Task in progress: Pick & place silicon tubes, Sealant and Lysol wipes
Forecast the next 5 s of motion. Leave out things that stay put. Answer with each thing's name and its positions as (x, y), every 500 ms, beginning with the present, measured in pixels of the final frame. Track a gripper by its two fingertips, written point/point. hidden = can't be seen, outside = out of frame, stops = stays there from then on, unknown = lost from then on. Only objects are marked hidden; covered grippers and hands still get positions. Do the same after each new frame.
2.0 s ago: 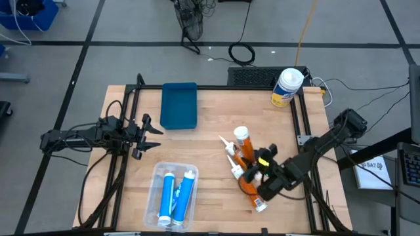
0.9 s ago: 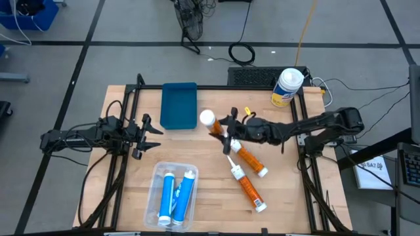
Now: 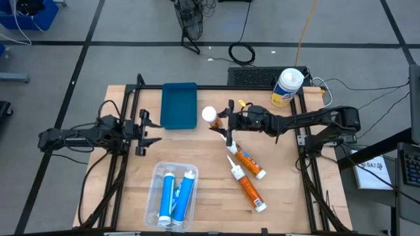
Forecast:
orange sealant tube: (216, 123) (213, 119) (213, 118) (212, 119) (212, 118) (211, 119) (211, 119) (190, 108) (171, 92) stops
robot's left gripper: (164, 128)/(163, 139) (177, 108)/(180, 117) (205, 115)/(206, 126) (206, 110)/(208, 121) (206, 108)/(208, 123) (216, 111)/(217, 125) (217, 113)/(217, 123) (197, 98)/(200, 108) (172, 82)/(179, 88) (170, 83)/(177, 86) (167, 82)/(174, 85)

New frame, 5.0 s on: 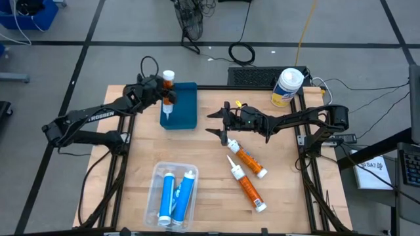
orange sealant tube: (168, 94) (175, 100) (180, 106) stops
orange sealant tube: (246, 157) (246, 157) (246, 157) (246, 157) (246, 157) (243, 159) (239, 160) (236, 156) (235, 149) (230, 137) (225, 125)
robot's left gripper: (168, 82)/(174, 85) (161, 80)/(175, 85) (161, 80)/(174, 85) (187, 98)/(188, 112) stops
robot's right gripper: (205, 128)/(206, 116) (205, 128)/(206, 116) (205, 129)/(206, 117) (228, 137)/(231, 126) (245, 161)/(249, 151) (249, 170)/(253, 160) (246, 166)/(249, 156) (239, 160)/(241, 152) (236, 155)/(239, 147) (233, 144)/(237, 137) (225, 129)/(229, 122)

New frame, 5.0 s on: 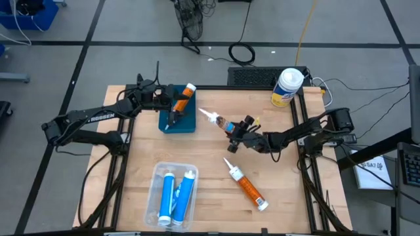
orange sealant tube: (225, 125) (223, 114) (221, 110) (221, 109) (222, 108) (222, 109) (222, 109) (221, 113) (221, 114) (219, 115) (213, 111)
robot's left gripper: (190, 99)/(191, 113) (190, 99)/(191, 113) (190, 99)/(191, 113) (190, 99)/(191, 113) (190, 99)/(191, 113) (191, 95)/(192, 110) (193, 98)/(193, 113) (194, 101)/(194, 116) (197, 100)/(196, 116) (213, 106)/(212, 123) (223, 106)/(221, 122)
robot's right gripper: (224, 128)/(229, 121) (220, 116)/(224, 109) (217, 114)/(219, 106) (219, 113)/(220, 105) (219, 112)/(220, 103) (219, 114)/(219, 106) (219, 114)/(219, 106) (218, 118)/(218, 110) (217, 119)/(217, 111) (218, 118)/(218, 110) (215, 123)/(215, 114)

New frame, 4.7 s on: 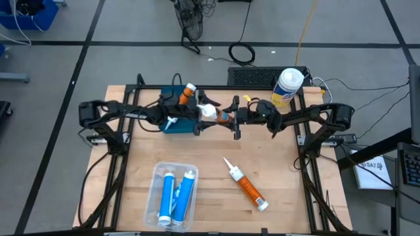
orange sealant tube: (218, 115) (209, 109) (201, 104) (193, 109) (186, 113) (193, 111) (209, 108) (243, 126) (271, 141) (278, 143) (285, 146)
robot's left gripper: (220, 106)/(218, 123) (223, 110)/(221, 120) (200, 93)/(202, 102) (186, 101)/(189, 108) (190, 104)/(194, 111) (188, 100)/(196, 113) stops
robot's right gripper: (216, 121)/(216, 112) (215, 121)/(215, 113) (214, 121)/(216, 107) (215, 119)/(216, 106) (215, 119)/(216, 107) (215, 119)/(216, 107) (215, 120)/(216, 109) (219, 124)/(223, 115) (253, 136)/(262, 130) (283, 159)/(295, 157) (281, 158)/(292, 157)

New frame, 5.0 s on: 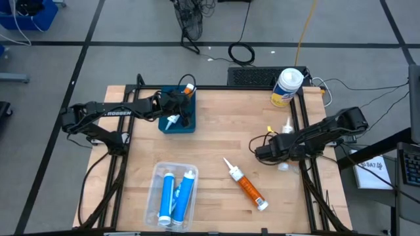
orange sealant tube: (285, 146) (250, 131) (215, 116) (186, 105) (180, 109) (174, 115) (169, 122) (167, 125) stops
orange sealant tube: (247, 186) (247, 186) (247, 186) (247, 186) (247, 186) (247, 186) (247, 186) (247, 186) (247, 186) (247, 185) (244, 178)
robot's left gripper: (189, 101)/(194, 111) (189, 101)/(194, 111) (183, 97)/(189, 107) (175, 93)/(181, 104) (174, 93)/(180, 104) (174, 92)/(180, 103) (174, 93)/(179, 103) (173, 94)/(178, 104) (173, 94)/(178, 104) (177, 97)/(182, 107) (182, 97)/(187, 106)
robot's right gripper: (281, 158)/(292, 157) (249, 140)/(256, 137) (221, 117)/(225, 112) (188, 117)/(190, 110) (180, 119)/(181, 113) (178, 126)/(179, 113) (179, 127)/(180, 115) (221, 158)/(221, 144) (237, 188)/(242, 175) (248, 196)/(254, 183) (253, 184)/(257, 175)

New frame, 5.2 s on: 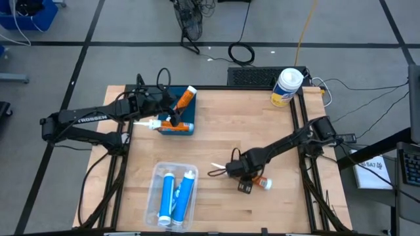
orange sealant tube: (243, 176) (243, 155) (243, 134) (246, 118) (255, 113) (263, 112) (260, 114) (253, 120) (230, 123) (221, 122) (213, 118)
robot's left gripper: (182, 97)/(187, 106) (181, 97)/(187, 107) (181, 92)/(187, 102) (183, 88)/(189, 98) (183, 88)/(189, 98) (183, 88)/(189, 98) (191, 94)/(195, 105) (219, 108)/(218, 119) (222, 114)/(220, 125) (222, 114)/(220, 125) (219, 112)/(217, 122)
robot's right gripper: (254, 178)/(256, 170) (230, 153)/(231, 146) (236, 131)/(239, 125) (239, 120)/(241, 114) (248, 116)/(250, 109) (256, 116)/(259, 109) (256, 115)/(259, 109) (247, 125)/(248, 117) (224, 127)/(224, 119) (215, 129)/(216, 120) (215, 130)/(216, 117)

